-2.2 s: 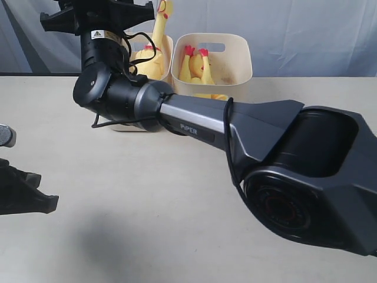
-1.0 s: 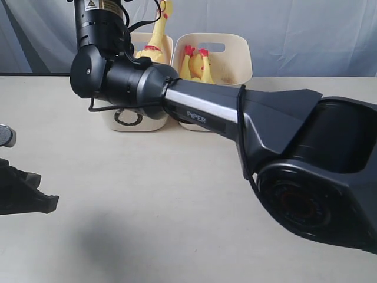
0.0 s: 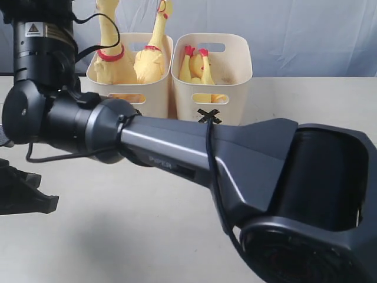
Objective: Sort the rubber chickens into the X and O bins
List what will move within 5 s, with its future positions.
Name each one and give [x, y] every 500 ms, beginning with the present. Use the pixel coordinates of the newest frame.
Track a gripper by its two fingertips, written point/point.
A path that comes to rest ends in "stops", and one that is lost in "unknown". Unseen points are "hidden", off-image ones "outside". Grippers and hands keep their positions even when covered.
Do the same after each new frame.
robot's right gripper: outside outside [84, 42]/[84, 42] [71, 47]/[71, 47] [13, 15]/[13, 15] [49, 42]/[49, 42] [139, 73]/[139, 73] [216, 48]/[216, 47] outside outside outside

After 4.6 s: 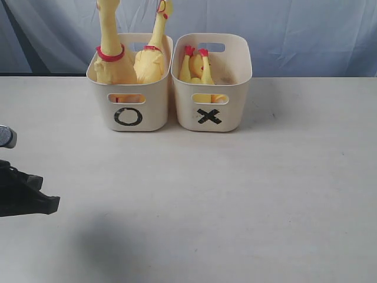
robot's left gripper: [37, 182]/[37, 182] [37, 182]/[37, 182] [37, 182]/[37, 182] [37, 182]/[37, 182] [37, 182]/[37, 182] [37, 182]/[37, 182] [25, 154]/[25, 154] outside outside outside outside

